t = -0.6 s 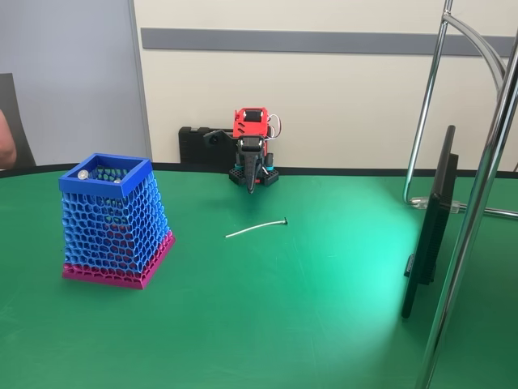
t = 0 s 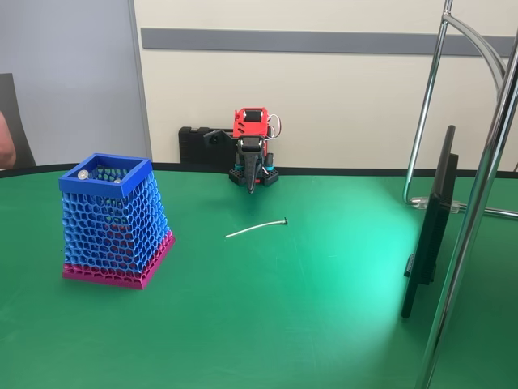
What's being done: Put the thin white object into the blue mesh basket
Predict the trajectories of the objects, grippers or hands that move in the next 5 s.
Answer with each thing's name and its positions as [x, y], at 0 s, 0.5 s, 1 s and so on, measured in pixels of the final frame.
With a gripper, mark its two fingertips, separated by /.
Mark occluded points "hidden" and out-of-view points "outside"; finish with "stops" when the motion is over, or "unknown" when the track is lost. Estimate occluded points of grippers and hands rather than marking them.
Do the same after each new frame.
thin white wick with metal base: [257, 227] [257, 227] [257, 227] [257, 227] [257, 227] [257, 227] [257, 227] [257, 227] [257, 227] [256, 216] [242, 193]
gripper: [250, 194]/[250, 194] [250, 194]/[250, 194] [249, 194]/[249, 194] [254, 193]/[254, 193] [271, 197]/[271, 197] [271, 205]/[271, 205] [274, 212]/[276, 215] [278, 218]/[281, 221] [279, 221]/[282, 225] [279, 220]/[279, 221] [278, 201]/[278, 201]

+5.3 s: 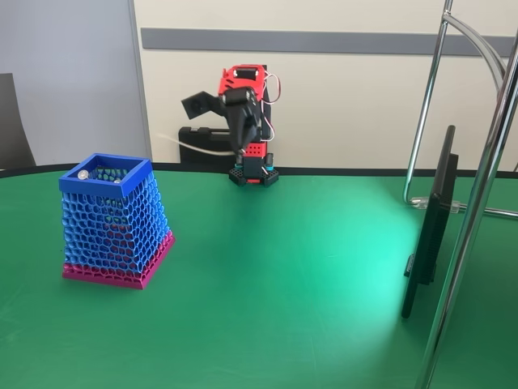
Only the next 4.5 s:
thin white wick with metal base: [202, 148] [151, 133] [119, 126] [121, 152] [115, 178] [104, 198] [102, 206] stops
gripper: [239, 156]/[238, 155] [180, 117]/[179, 116] [129, 108]/[128, 107] [120, 132]/[119, 132] [123, 162]/[122, 162] [106, 156]/[93, 148] [112, 115]/[103, 105] [174, 116]/[174, 116] [233, 169]/[233, 169] [245, 190]/[245, 190]

